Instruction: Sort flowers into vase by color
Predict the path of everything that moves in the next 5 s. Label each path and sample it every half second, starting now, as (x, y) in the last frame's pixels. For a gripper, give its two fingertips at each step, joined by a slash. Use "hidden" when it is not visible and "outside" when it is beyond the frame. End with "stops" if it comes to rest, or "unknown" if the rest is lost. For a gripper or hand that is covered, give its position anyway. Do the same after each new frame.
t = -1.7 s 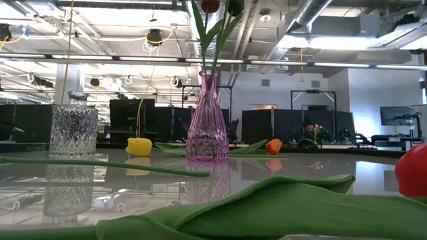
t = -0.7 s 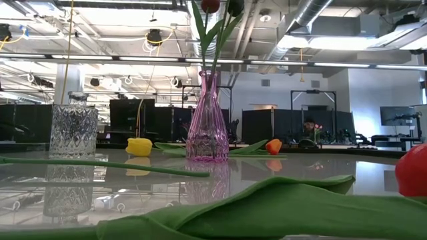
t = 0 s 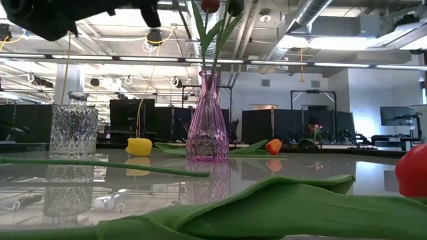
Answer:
dark red tulip: (181, 5) (191, 10) (195, 14) (199, 17) (202, 21) (199, 28) stops
robot's left gripper: outside outside (207, 7)/(207, 7) (209, 17)/(210, 16) (210, 29)/(212, 20) (196, 44)/(196, 37) (155, 57)/(148, 56) (160, 88)/(158, 90) (188, 119)/(187, 122) (216, 143)/(215, 144) (200, 156)/(198, 156)
robot's right gripper: outside outside outside outside outside outside outside/(279, 2) (298, 3)/(285, 20) (300, 29)/(288, 43) (300, 28)/(288, 43) (304, 25)/(291, 41)

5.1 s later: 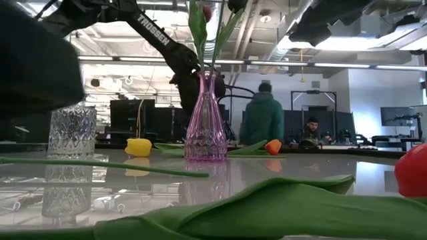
orange tulip: (248, 148) (239, 135) (234, 24) hidden hidden hidden hidden (181, 8) (183, 11) (186, 14) (187, 15)
robot's left gripper: (194, 158)/(193, 159) (197, 123)/(197, 123) (199, 40)/(199, 40) outside outside outside outside outside outside outside outside
robot's right gripper: (305, 24)/(291, 40) (303, 23)/(291, 40) (300, 27)/(288, 43) (278, 10)/(269, 28) outside outside outside outside outside outside outside

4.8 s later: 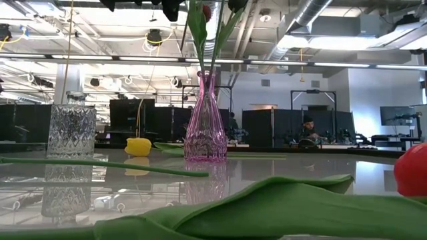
orange tulip: (187, 15) hidden hidden hidden hidden (101, 19) (110, 30) (114, 39) (116, 44) stops
robot's left gripper: outside outside outside outside (104, 5)/(104, 5) (104, 25)/(104, 25) (108, 47)/(108, 47) (105, 60)/(102, 56) (92, 15)/outside outside outside
robot's right gripper: outside outside outside outside outside outside outside outside outside/(252, 1) stops

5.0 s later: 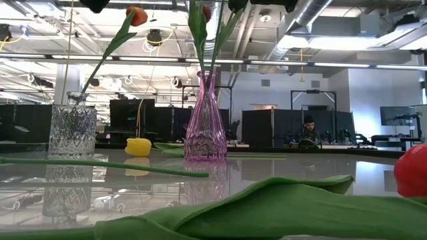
bright red tulip: (264, 210) (264, 210) (264, 210) (264, 210) (265, 210) (259, 147) (225, 15) (161, 2) hidden hidden hidden
robot's left gripper: outside outside (2, 24)/outside (17, 124)/outside outside outside outside outside outside outside outside
robot's right gripper: outside/(252, 2) outside/(255, 1) outside outside outside outside outside outside outside outside outside

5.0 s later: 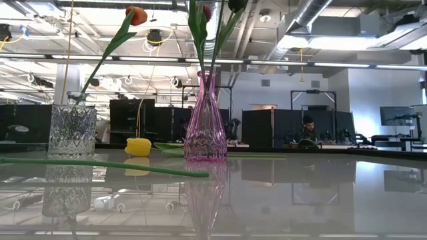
bright red tulip: hidden hidden (199, 15) (198, 21) (198, 25) (197, 23) hidden (108, 5) (102, 10) (100, 18) (101, 23)
robot's left gripper: outside outside outside outside outside outside outside outside outside (109, 19)/(109, 19) (107, 34)/(107, 34)
robot's right gripper: outside outside outside outside outside outside outside outside/(241, 2) outside/(246, 13) outside/(244, 15) outside/(242, 16)

